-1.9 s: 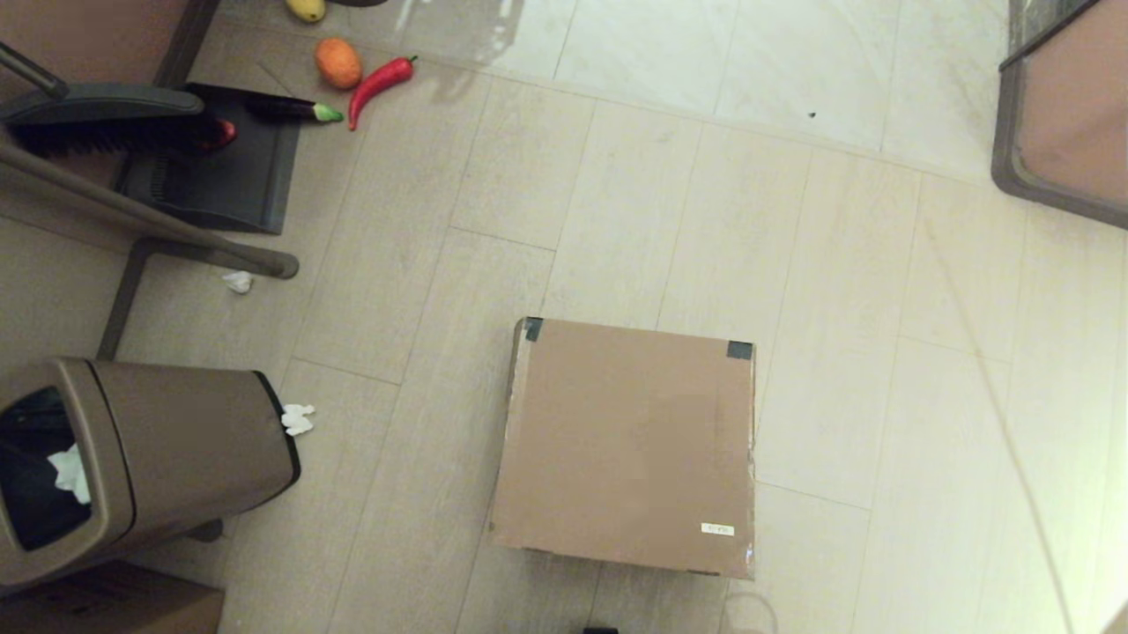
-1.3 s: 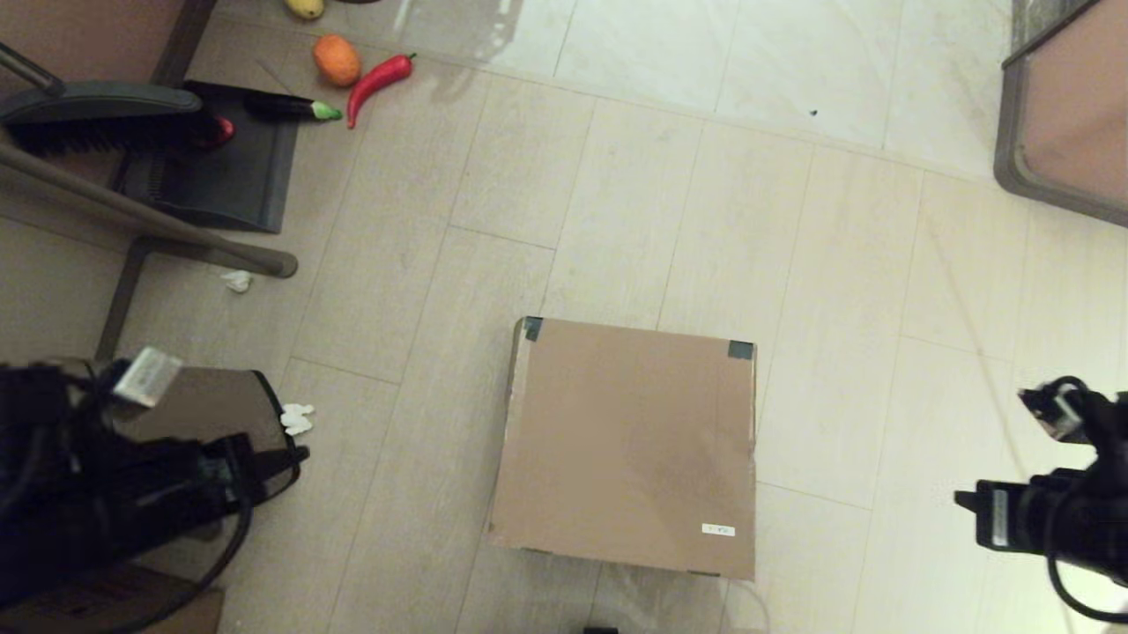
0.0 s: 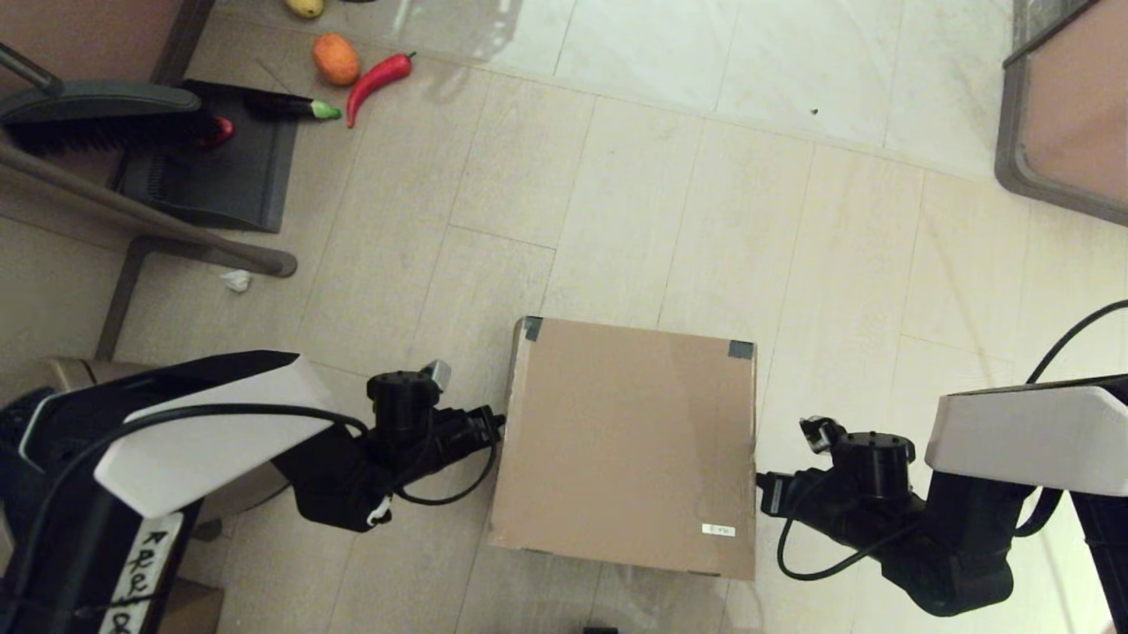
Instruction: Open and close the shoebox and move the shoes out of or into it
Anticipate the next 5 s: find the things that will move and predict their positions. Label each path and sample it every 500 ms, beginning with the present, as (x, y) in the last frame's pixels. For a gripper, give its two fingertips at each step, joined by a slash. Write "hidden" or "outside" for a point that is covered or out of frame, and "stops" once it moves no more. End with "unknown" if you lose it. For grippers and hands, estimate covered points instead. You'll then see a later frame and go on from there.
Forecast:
brown cardboard shoebox: (628, 447) (625, 443) (623, 439) (621, 435) (623, 430) (625, 424) (629, 421) (632, 412) (634, 398) (637, 377) (650, 306)
robot's left gripper: (508, 408)/(509, 408) (509, 418)/(511, 417) (508, 414)/(509, 414) (505, 398)/(507, 397) (510, 383)/(512, 383) (507, 357)/(508, 355) (506, 338)/(507, 336) (504, 330)/(506, 328) (485, 313)/(486, 311) (435, 285)/(437, 283) (422, 297)/(423, 295)
robot's right gripper: (755, 474)/(757, 474) (738, 481)/(740, 482) (733, 480)/(734, 480) (735, 470)/(737, 471) (737, 475)/(739, 475) (737, 465)/(738, 466) (746, 476)/(746, 477) (751, 474)/(751, 476) (759, 433)/(759, 435) (770, 407)/(770, 409) (811, 273)/(809, 276)

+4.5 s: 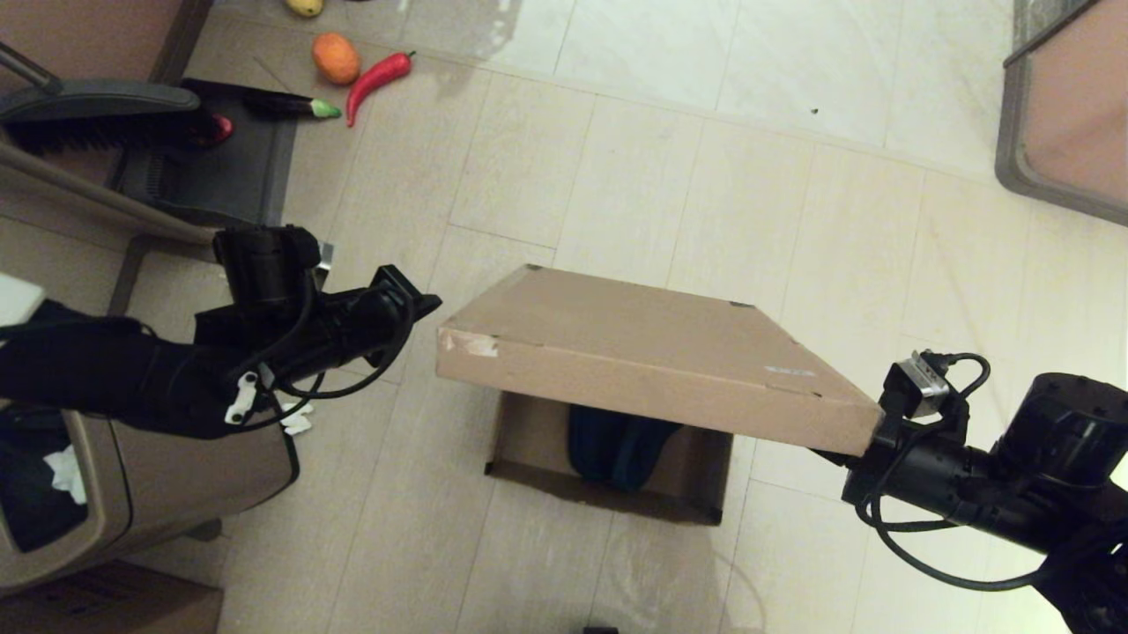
brown cardboard shoebox: (636, 382) (650, 311) (639, 311) stops
blue slipper: (654, 402) (654, 393) (654, 393) (654, 393) (654, 393) (654, 393) (654, 393) (654, 393) (654, 393) (654, 393) (679, 399)
robot's left gripper: (438, 286)/(439, 285) (422, 296)/(423, 294) (413, 306)/(415, 304) (349, 358)/(351, 357) (303, 366)/(306, 365) (293, 371)/(295, 370) (290, 378)/(293, 377) stops
robot's right gripper: (770, 410)/(769, 412) (805, 287)/(804, 289) (819, 242)/(818, 244) (746, 412)/(748, 412) (676, 441)/(679, 441) (656, 440)/(658, 440) (636, 426)/(638, 426) (621, 413)/(661, 423) (610, 399)/(666, 405) (618, 400)/(681, 397) (649, 387)/(715, 384)

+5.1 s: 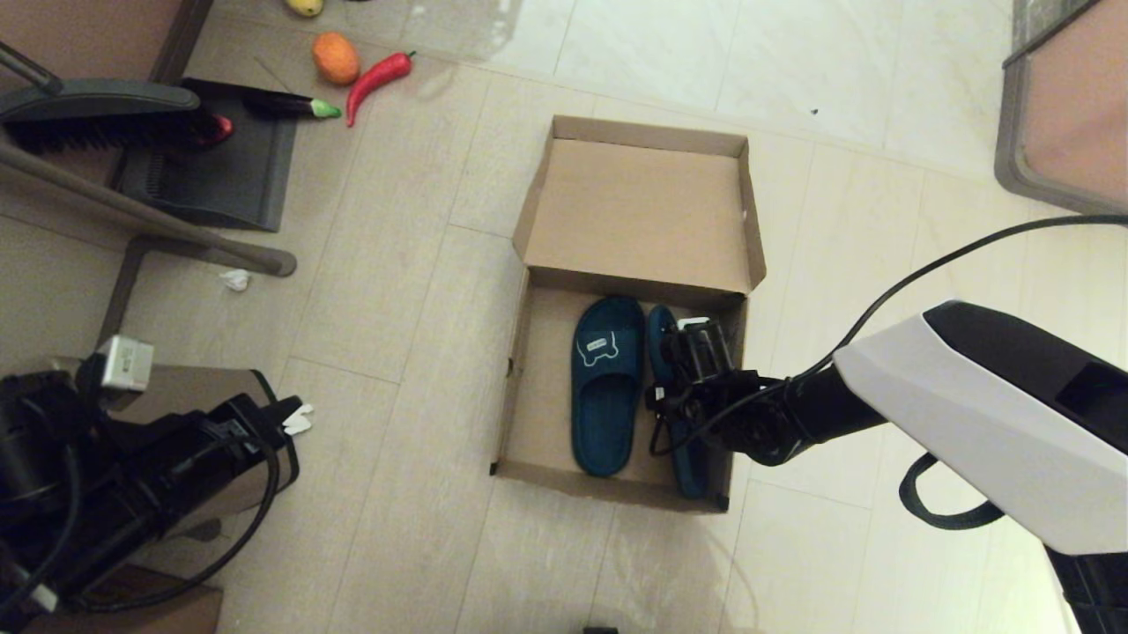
blue slipper: (682, 400) (676, 398) (674, 394) (673, 388) (672, 383) (677, 389) (684, 396) (697, 412) (709, 405) (747, 382) (923, 386)
blue slipper: (606, 384) (608, 384) (609, 380) (610, 374) (611, 369) (622, 374) (633, 380) (642, 390) stops
robot's left gripper: (290, 387)/(292, 386) (288, 389)/(290, 388) (288, 391)/(290, 390) (289, 392)/(291, 391) (288, 390)/(290, 389) (287, 390)/(289, 389) (289, 387)/(291, 386) (291, 389)/(293, 388) (296, 391)/(298, 390) (302, 395)/(304, 394) (316, 396)/(318, 395)
robot's right gripper: (650, 385)/(717, 382) (627, 389)/(694, 384) (620, 387)/(686, 383) (638, 362)/(703, 368) (636, 352)/(695, 361) (646, 355)/(678, 360) (650, 366)/(682, 369) (658, 388)/(693, 390) (666, 379)/(703, 382) (693, 352)/(732, 356) (870, 333)/(918, 345)

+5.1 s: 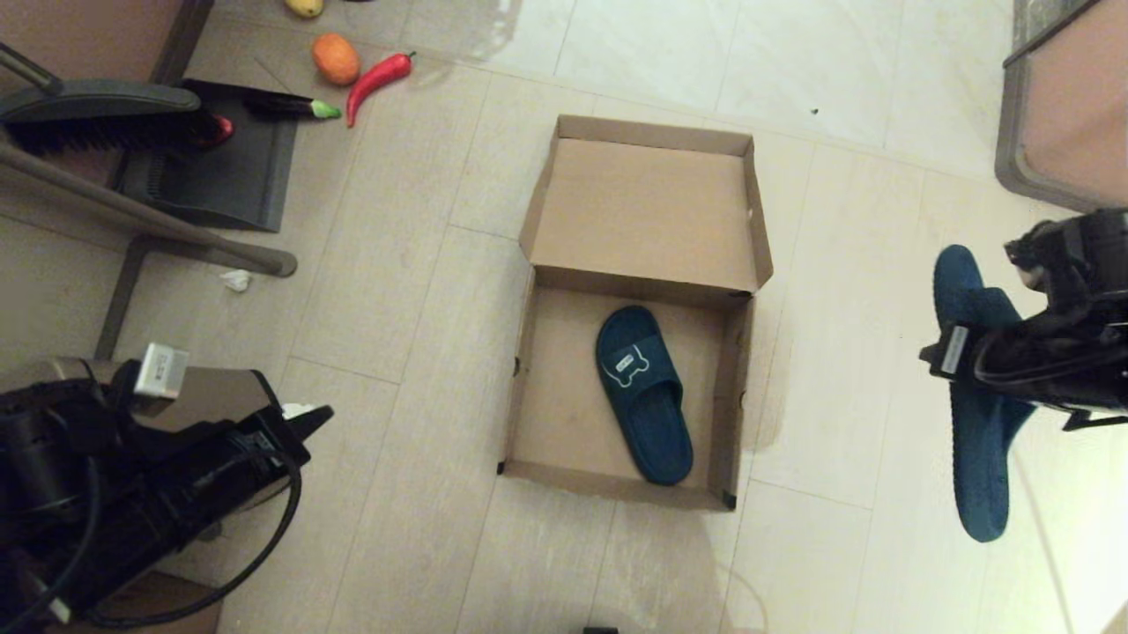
blue slipper: (978, 389) (964, 404) (949, 418) (919, 439) (903, 452) stops
robot's left gripper: (321, 396)/(324, 395) (325, 393)/(328, 392) (325, 391)/(327, 390) (325, 391)/(327, 391) (322, 393)/(324, 392) (323, 393)/(325, 392) (328, 394)/(330, 393) (338, 399)/(340, 398) (354, 390)/(356, 389) (359, 395)/(361, 394) (361, 398)/(363, 398)
robot's right gripper: (922, 347)/(972, 362) (924, 384)/(967, 400) (914, 400)/(979, 420) (890, 423)/(965, 445) (876, 447)/(956, 466) (765, 385)/(839, 393) (678, 391)/(753, 374) (656, 406)/(725, 376) (644, 404)/(706, 372) (644, 386)/(703, 361) (653, 375)/(687, 362)

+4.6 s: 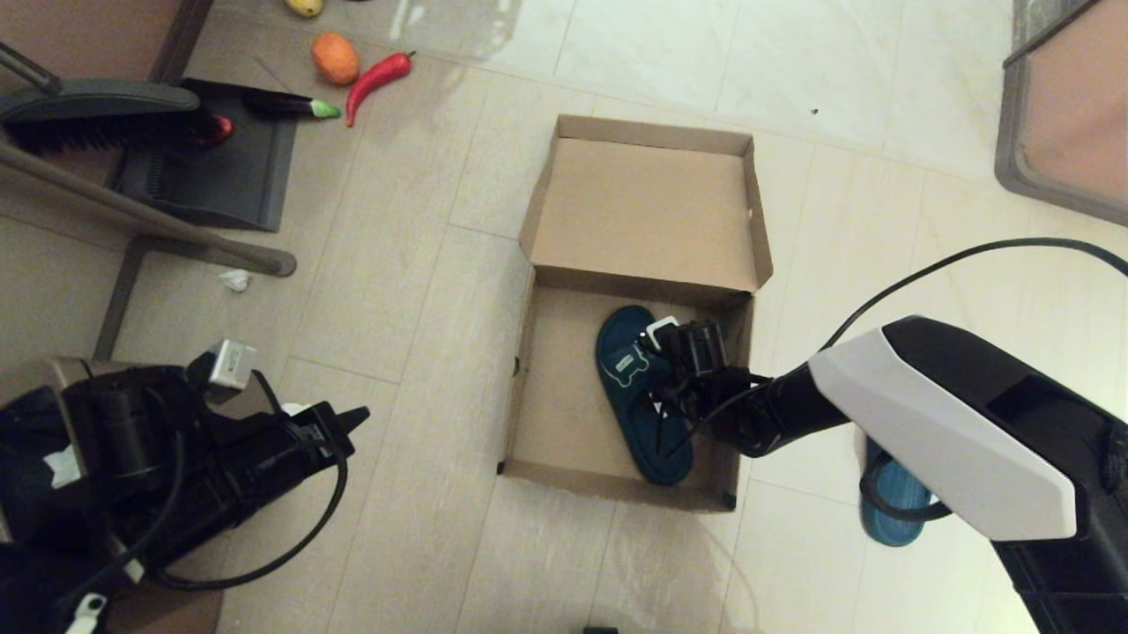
blue slipper: (643, 393) (643, 393) (644, 388) (645, 383) (696, 336) (813, 412) (854, 448) (845, 451) (840, 453) stops
robot's right gripper: (645, 385)/(704, 360) (655, 374)/(684, 363) (665, 365)/(670, 364) (672, 358)/(678, 356) (732, 308)/(739, 307) (900, 375)/(909, 375) (884, 420)/(892, 420) (886, 422)/(894, 422) (875, 427)/(882, 427) stops

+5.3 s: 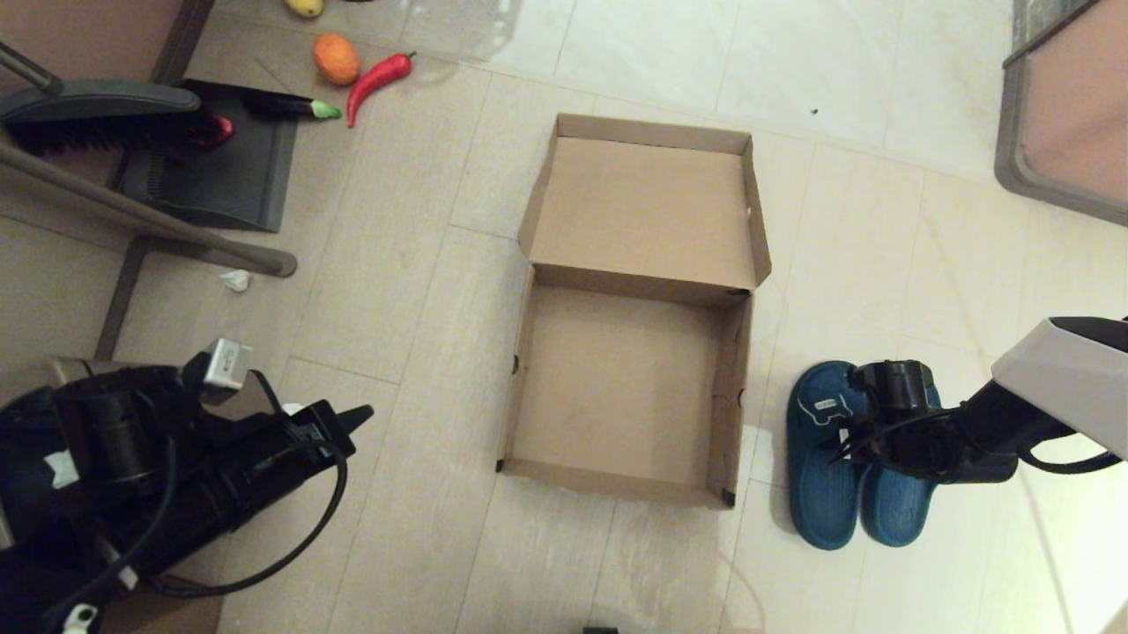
blue slipper: (828, 454) (818, 454) (815, 453) (821, 446) (826, 447) (835, 441) (837, 440) (837, 440) (841, 441) (850, 441) (858, 442)
robot's left gripper: (363, 394)/(365, 393) (363, 395)/(365, 394) (363, 394)/(365, 393) (363, 394)/(365, 393) (362, 396)/(364, 395) (363, 394)/(365, 393) (361, 393)/(363, 392) (367, 402)/(369, 401) (374, 424)/(376, 424) (389, 419)/(391, 419) (403, 410)/(405, 409)
robot's right gripper: (858, 434)/(888, 435) (848, 436)/(906, 438) (846, 442)/(918, 442) (852, 434)/(930, 430) (861, 418)/(941, 414) (883, 430)/(968, 427) (903, 437)/(995, 435) (865, 423)/(956, 418) (806, 408)/(885, 403) (817, 407)/(892, 404) (823, 412)/(902, 408)

